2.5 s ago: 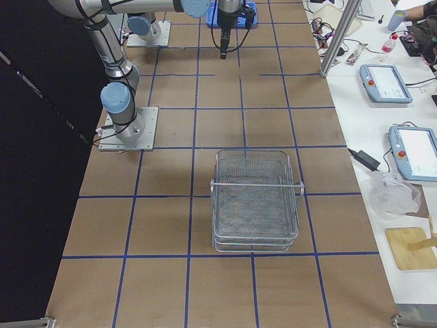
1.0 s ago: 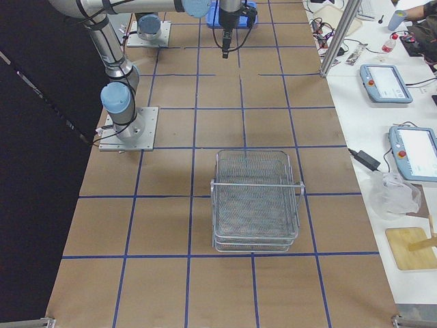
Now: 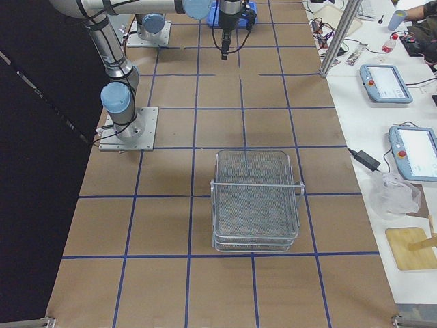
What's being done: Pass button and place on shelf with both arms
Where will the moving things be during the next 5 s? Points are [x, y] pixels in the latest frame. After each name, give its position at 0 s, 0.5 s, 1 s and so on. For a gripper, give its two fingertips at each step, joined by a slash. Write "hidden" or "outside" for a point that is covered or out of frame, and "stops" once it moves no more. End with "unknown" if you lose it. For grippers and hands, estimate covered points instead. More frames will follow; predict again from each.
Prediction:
robot's left gripper: [241, 10]/[228, 11] [241, 14]/[229, 15] [240, 17]/[229, 18] [239, 15]/[233, 16] [242, 11]/[236, 11] [243, 14]/[236, 14] [240, 14]/[232, 14] [234, 14]/[226, 14] stops
robot's right gripper: [226, 45]/[224, 59] [226, 47]/[224, 60] [228, 50]/[223, 63] [229, 51]/[224, 64] [233, 44]/[227, 60] [240, 34]/[232, 54] [246, 29]/[235, 48] [250, 22]/[239, 41] [247, 24]/[237, 42] [245, 22]/[237, 41] [239, 20]/[233, 39]

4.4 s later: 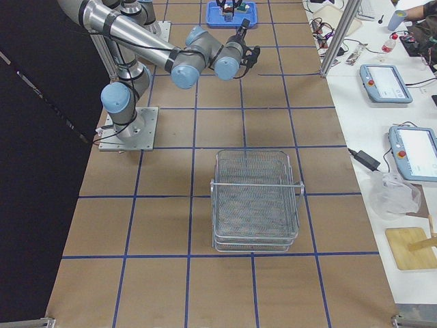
robot's right gripper: [246, 23]/[237, 41] [241, 21]/[234, 40] [235, 17]/[229, 36] [232, 16]/[226, 35] [229, 14]/[224, 33] [229, 10]/[224, 28] [230, 8]/[227, 26] [229, 9]/[225, 27] [227, 9]/[223, 26] stops

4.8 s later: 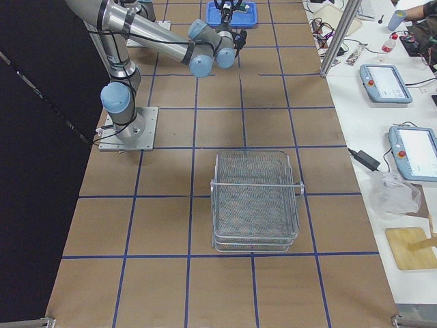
red and blue push button: [227, 13] [226, 13] [226, 13] [226, 13] [227, 16] [227, 19] [233, 43] [240, 72] [246, 101] [248, 121] [251, 141]
robot's left gripper: [230, 18]/[222, 18] [229, 18]/[221, 18] [228, 19]/[220, 18] [228, 19]/[220, 18] [231, 18]/[219, 17] [234, 16]/[216, 14] [236, 10]/[218, 9] [240, 1]/[224, 2] outside outside outside
robot's right gripper: [225, 10]/[221, 24] [225, 10]/[221, 23] [224, 13]/[221, 21] [223, 14]/[221, 20] [223, 14]/[221, 20] [225, 16]/[223, 23] [234, 34]/[232, 41] [242, 60]/[240, 69] [244, 94]/[243, 102] [252, 124]/[252, 131] [250, 142]/[249, 149]

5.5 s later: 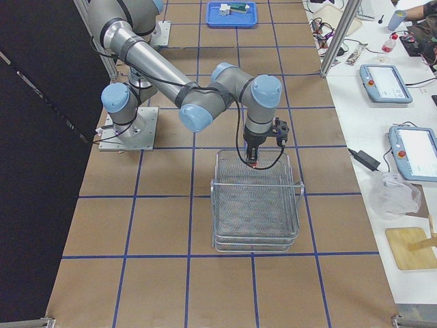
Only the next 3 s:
robot's right gripper: [249, 154]/[249, 162] [247, 157]/[246, 171] [246, 150]/[244, 171] [238, 125]/[237, 145] [235, 79]/[233, 95] [220, 54]/[216, 67] [215, 46]/[211, 59]

